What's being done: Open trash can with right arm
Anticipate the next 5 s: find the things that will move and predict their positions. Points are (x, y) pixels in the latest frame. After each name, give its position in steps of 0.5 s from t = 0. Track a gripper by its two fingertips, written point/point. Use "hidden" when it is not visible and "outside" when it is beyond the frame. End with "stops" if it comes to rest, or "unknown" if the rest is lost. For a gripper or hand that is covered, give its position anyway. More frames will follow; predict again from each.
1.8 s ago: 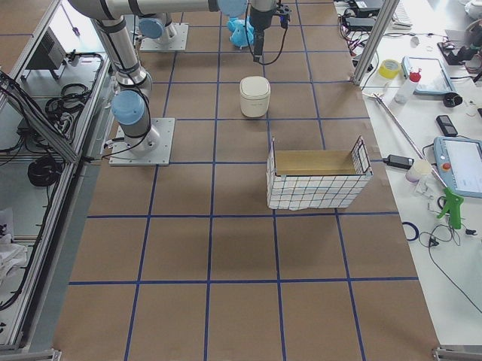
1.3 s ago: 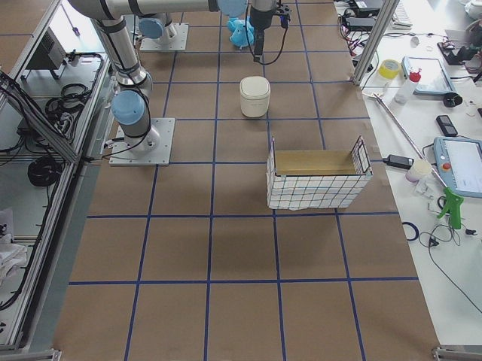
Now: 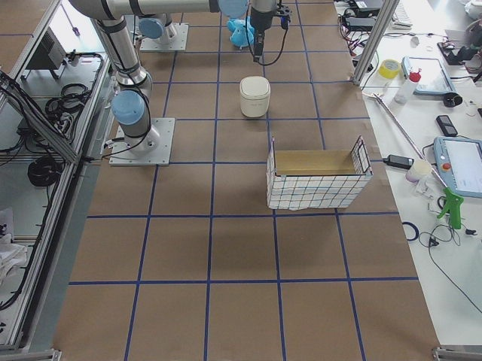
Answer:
robot gripper: (256, 62)/(258, 62) (256, 71)/(258, 70) (256, 79)/(258, 78) (256, 86)/(257, 85) (255, 90)/(256, 89) (254, 93)/(256, 92) (257, 91)/(258, 90) (259, 82)/(261, 81) (263, 71)/(264, 71) (261, 67)/(262, 66) (256, 65)/(257, 64)

